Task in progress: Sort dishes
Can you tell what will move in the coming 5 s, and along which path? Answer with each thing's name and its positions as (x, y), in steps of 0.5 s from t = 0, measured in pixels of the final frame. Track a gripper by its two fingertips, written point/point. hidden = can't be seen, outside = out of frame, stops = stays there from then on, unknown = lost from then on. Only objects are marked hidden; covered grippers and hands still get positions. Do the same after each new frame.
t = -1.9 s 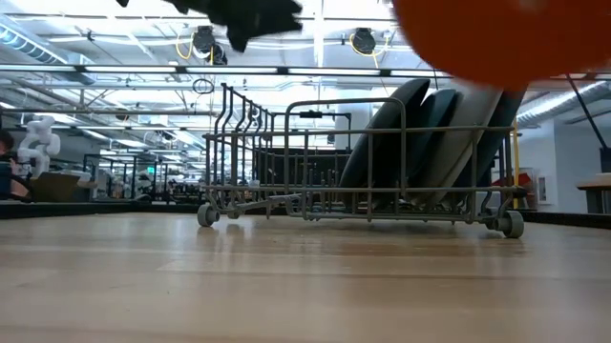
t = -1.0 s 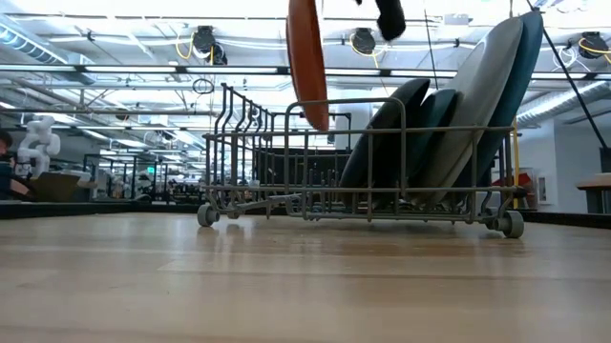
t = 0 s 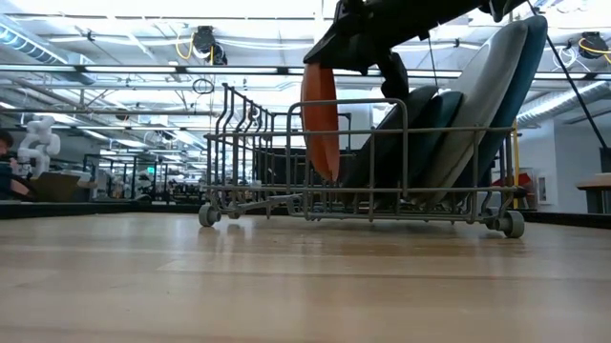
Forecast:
orange plate: (320, 120) (319, 121) (317, 108) (316, 121) (302, 128) (296, 132) (300, 131) (312, 126) (341, 127) (369, 141) (369, 144)
robot's left gripper: outside outside outside outside outside (218, 24)/(215, 17) (244, 88)/(247, 89) (272, 84)/(275, 86) (318, 83)/(321, 85) (317, 88)/(319, 89) (293, 76)/(294, 77)
robot's right gripper: (308, 63)/(308, 64) (303, 52)/(314, 66) (299, 25)/(312, 43) (308, 38)/(323, 53) (321, 19)/(336, 34) outside/(335, 7) outside outside outside outside (367, 18)/(376, 27)

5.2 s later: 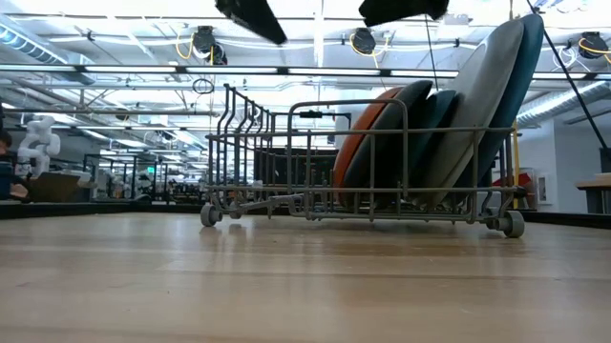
orange plate: (369, 145) (369, 145) (369, 145) (365, 146) (358, 141) (356, 140) (360, 143) (359, 143) (352, 138) (338, 129) (363, 117)
gray wire dish rack: (363, 166) (363, 166) (363, 166) (362, 166) (357, 164) (355, 163) (355, 163) (355, 163) (350, 162) (337, 160) (395, 145)
small charcoal plate: (386, 143) (386, 143) (386, 143) (385, 145) (382, 143) (381, 142) (382, 142) (382, 142) (377, 140) (362, 132) (411, 111)
small teal plate: (418, 148) (418, 148) (418, 148) (420, 149) (415, 147) (414, 146) (414, 146) (415, 146) (410, 144) (395, 138) (463, 120)
large light gray plate: (467, 115) (467, 115) (467, 115) (472, 118) (465, 115) (463, 112) (463, 112) (464, 113) (461, 108) (450, 96) (537, 74)
large dark blue plate: (492, 112) (492, 112) (492, 113) (496, 115) (490, 112) (491, 110) (491, 110) (491, 110) (490, 105) (484, 92) (587, 91)
robot's left gripper: (284, 45)/(287, 45) (235, 6)/(238, 3) (229, 10)/(232, 7) stops
robot's right gripper: (360, 15)/(365, 24) (401, 43)/(395, 39) (421, 84)/(411, 81) (408, 110)/(396, 103) (390, 101)/(390, 100) (382, 68)/(382, 68) (410, 71)/(407, 71) (406, 86)/(386, 81) (387, 99)/(373, 94) (370, 85)/(368, 84) (376, 68)/(376, 68)

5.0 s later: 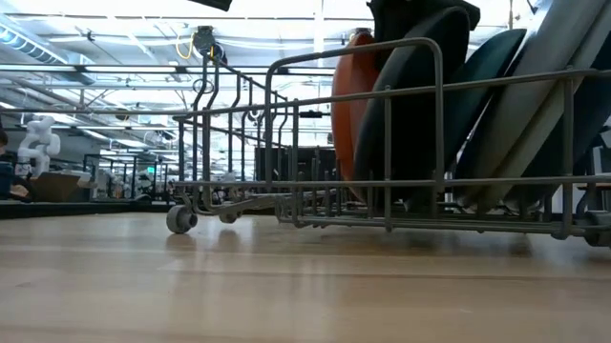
orange plate: (363, 117) (365, 107) (368, 96) (365, 83) (360, 70) (363, 53) (338, 49) (346, 59) (354, 70) (364, 73) (370, 83)
gray wire dish rack: (395, 145) (407, 144) (418, 142) (420, 142) (420, 142) (432, 141) stops
small charcoal plate: (411, 111) (422, 108) (433, 106) (440, 105) (446, 104) (460, 108) (441, 131) stops
small teal plate: (463, 120) (475, 118) (487, 116) (490, 115) (491, 115) (501, 116) stops
large light gray plate: (537, 74) (549, 74) (561, 73) (564, 73) (564, 73) (574, 76) stops
large dark blue plate: (587, 91) (597, 99) (606, 108) (608, 110) (608, 110) (609, 124) stops
robot's left gripper: (231, 9)/(233, 5) (232, 9)/(234, 4) (232, 9)/(234, 4) (302, 55)/(301, 52) (345, 46)/(344, 40) (342, 25)/(341, 17) (341, 19)/(339, 10) (339, 20)/(336, 11) (346, 28)/(343, 20) (350, 29)/(348, 21) (351, 30)/(348, 23)
robot's right gripper: (376, 68)/(376, 68) (376, 54)/(376, 54) (374, 45)/(374, 45) (366, 39)/(366, 39) (355, 23)/(355, 23) outside (357, 5)/(357, 5) (375, 18)/(375, 17) (382, 21)/(382, 21) (389, 17)/(389, 17) (397, 37)/(397, 37)

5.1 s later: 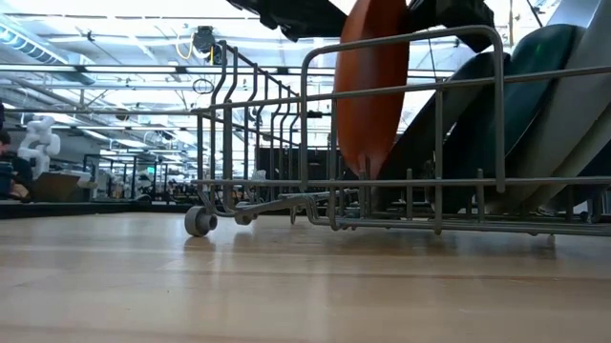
orange plate: (371, 85) (361, 75) (368, 83) (372, 84) (380, 91) (387, 102) (391, 111) (393, 115) (402, 118) (404, 119) (405, 112)
gray wire dish rack: (432, 141) (432, 141) (437, 141) (438, 141) (447, 141) (452, 141) (452, 141) (452, 141) (449, 141) (438, 140) (435, 136)
small charcoal plate: (441, 131) (441, 131) (445, 131) (446, 131) (453, 132) (457, 132) (457, 132) (457, 132) (456, 132) (447, 130) (448, 124)
small teal plate: (504, 118) (504, 118) (509, 119) (511, 119) (521, 120) (525, 119) (525, 119) (525, 119) (523, 119) (516, 117) (522, 109)
large light gray plate: (576, 77) (576, 77) (580, 78) (581, 78) (591, 80) (596, 81) (596, 81) (596, 81) (593, 80) (587, 77) (591, 72)
large dark blue plate: (609, 126) (609, 126) (609, 132) (609, 133) (609, 147) (609, 154) (609, 154) (609, 154) (609, 153) (609, 145) (609, 157)
robot's left gripper: (351, 30)/(348, 23) (351, 30)/(348, 23) (351, 28)/(348, 20) (355, 17)/(352, 8) (367, 60)/(362, 52) stops
robot's right gripper: (396, 31)/(396, 31) (394, 26)/(394, 26) (400, 33)/(400, 33) (399, 30)/(399, 30) (403, 42)/(403, 42) (400, 54)/(400, 48) (404, 71)/(399, 50) (403, 54)/(396, 37) (434, 71)/(424, 61) (447, 72)/(436, 68) (463, 64)/(447, 66)

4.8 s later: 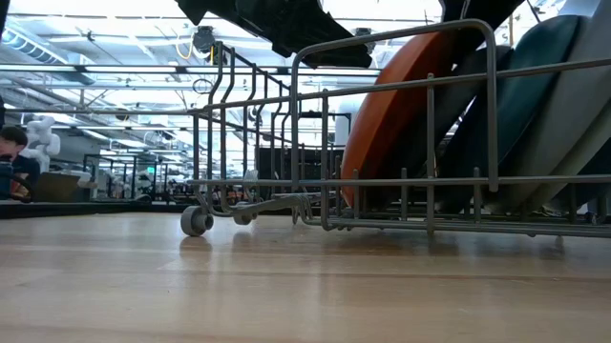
orange plate: (402, 118) (411, 103) (407, 110) (421, 115) (431, 120) (435, 122) (431, 122) stops
gray wire dish rack: (430, 138) (444, 132) (443, 132) (448, 133) (451, 133) stops
small charcoal plate: (440, 129) (459, 116) (457, 116) (463, 119) (465, 122) stops
small teal plate: (510, 114) (539, 101) (537, 101) (542, 103) stops
large light gray plate: (581, 74) (606, 69) stops
large dark blue plate: (609, 138) (609, 186) stops
robot's left gripper: (370, 60)/(365, 53) (370, 60)/(365, 53) (398, 35)/(393, 23) (427, 86)/(425, 77) (424, 98)/(421, 89) (414, 116)/(411, 109) (408, 55)/(404, 44) outside outside outside (164, 26)/(164, 26)
robot's right gripper: (453, 64)/(439, 64) (471, 35)/(451, 47) (461, 41)/(443, 52) (476, 44)/(454, 55) (511, 37)/(475, 55) (531, 36)/(492, 53) outside outside outside outside outside

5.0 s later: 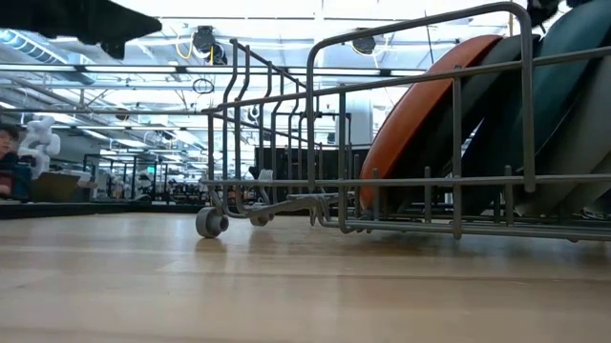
orange plate: (430, 122) (427, 112) (427, 112) (426, 107) stops
gray wire dish rack: (455, 135) (452, 131) (452, 131) (448, 129) stops
small charcoal plate: (461, 124) (465, 109) (465, 109) (463, 103) (461, 98) stops
small teal plate: (540, 106) (534, 95) (534, 95) (527, 89) (521, 85) stops
large light gray plate: (608, 72) (599, 62) (599, 62) (593, 57) (588, 52) stops
robot's left gripper: (164, 26)/(164, 26) (152, 60)/(152, 60) (154, 72)/(154, 72) (158, 99)/(158, 99) (159, 113)/(159, 113) stops
robot's right gripper: outside outside (497, 24)/(497, 24) (494, 79)/(494, 79) stops

